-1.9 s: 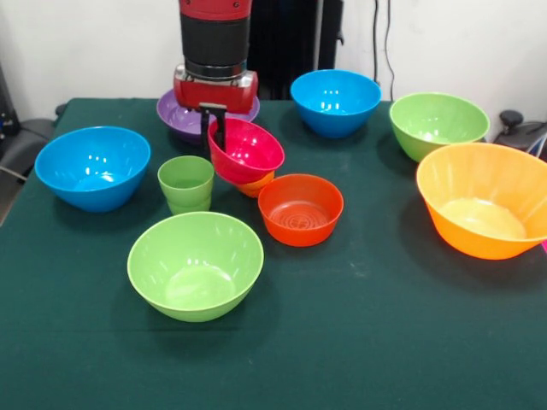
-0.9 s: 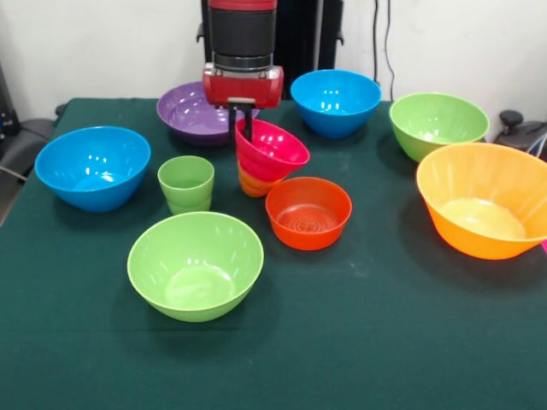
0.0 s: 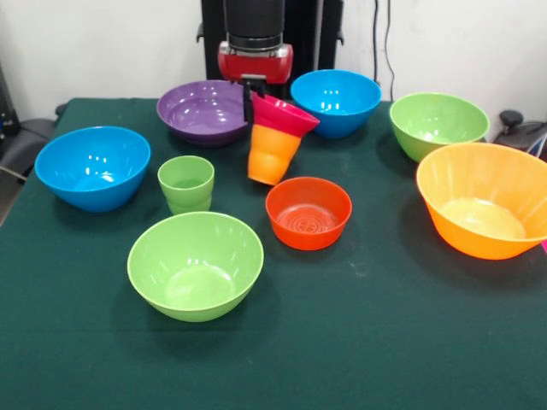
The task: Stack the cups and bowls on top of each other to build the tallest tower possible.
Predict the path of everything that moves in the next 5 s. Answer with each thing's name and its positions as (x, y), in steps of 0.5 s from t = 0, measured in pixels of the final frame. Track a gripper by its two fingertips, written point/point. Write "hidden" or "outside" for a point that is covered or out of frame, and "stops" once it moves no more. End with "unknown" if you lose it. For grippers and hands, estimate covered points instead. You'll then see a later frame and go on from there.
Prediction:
pink bowl: (283, 118) (289, 114) (289, 110) (283, 103) (282, 105) (285, 114) (287, 117) (282, 115) (281, 116) (278, 119) (275, 123)
orange cup: (273, 152) (275, 149) (274, 149) (273, 149) (272, 149) (273, 153) (269, 157) (263, 161) (263, 161) (261, 161) (258, 160)
gripper: (260, 120)/(260, 120) (267, 116)/(267, 116) (264, 112)/(264, 112) (255, 106)/(255, 106) (257, 112)/(257, 112) (261, 122)/(261, 122) (256, 117)/(256, 117) (254, 118)/(254, 118) (253, 119)/(253, 119) (249, 123)/(249, 123) (245, 127)/(245, 127)

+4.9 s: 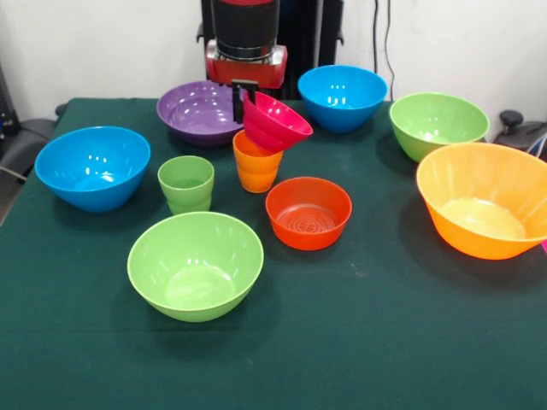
pink bowl: (276, 122) (273, 124) (269, 126) (262, 126) (264, 122) (268, 117) (273, 115) (275, 116) (276, 120) (275, 124) (271, 129)
gripper: (248, 124)/(248, 124) (244, 127)/(244, 127) (242, 129)/(242, 129) (233, 129)/(233, 129) (235, 126)/(235, 126) (242, 120)/(242, 120) (246, 117)/(246, 117) (249, 119)/(249, 119) (251, 122)/(251, 122) (248, 127)/(248, 127) (243, 132)/(240, 132)

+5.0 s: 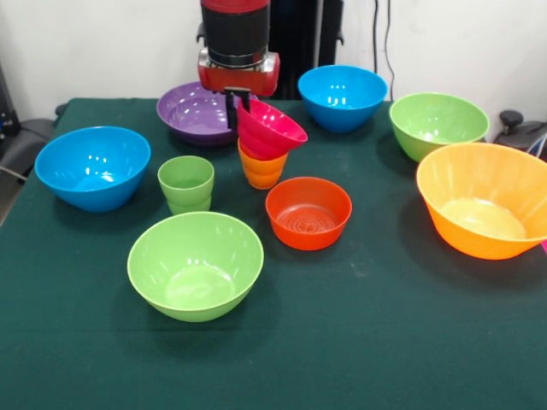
pink bowl: (271, 129) (262, 127) stops
gripper: (244, 131)/(244, 131) (249, 134)/(221, 131) (250, 124)/(223, 122) (256, 108)/(229, 106) (255, 99)/(228, 97) (240, 51)/(211, 46) outside (261, 14)/(222, 10) (318, 110)/(279, 109) (357, 153)/(320, 154) (349, 159)/(313, 160)

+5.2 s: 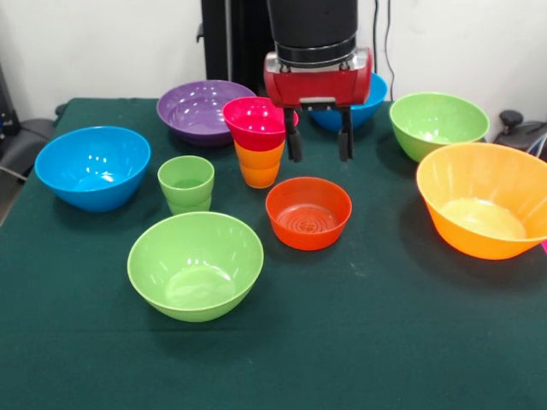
gripper: (343, 160)/(306, 160) (328, 156)/(288, 156) (309, 192)/(269, 190) (275, 226)/(237, 223) (253, 209)/(217, 205) (234, 175)/(198, 169) (218, 164)/(180, 156) (198, 168)/(161, 159) (186, 176)/(150, 168) (163, 182)/(127, 174) (161, 159)/(127, 153)

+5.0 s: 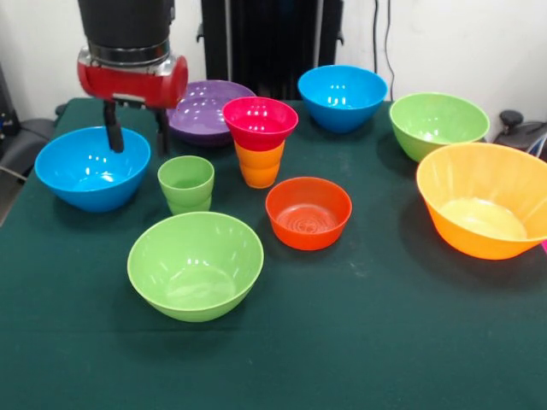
gripper: (159, 166)/(125, 160) (186, 130)/(153, 129) (231, 114)/(198, 115) (248, 122)/(215, 123) (222, 129)/(188, 130) (187, 135)/(149, 134) (175, 150)/(138, 149) (194, 173)/(161, 175) (212, 176)/(181, 179) (218, 181)/(188, 186) (216, 183)/(185, 187)

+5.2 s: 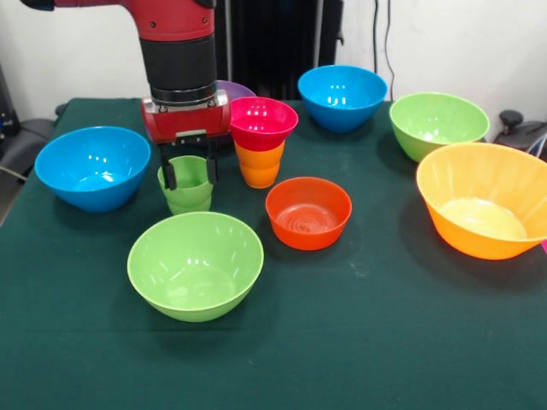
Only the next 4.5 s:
gripper: (214, 183)/(183, 187) (204, 180)/(172, 184) (199, 172)/(167, 176) (207, 164)/(178, 169) (205, 163)/(177, 168) (198, 161)/(169, 166) (194, 160)/(165, 164) (186, 158)/(156, 162) (191, 163)/(162, 167) (204, 171)/(175, 176)

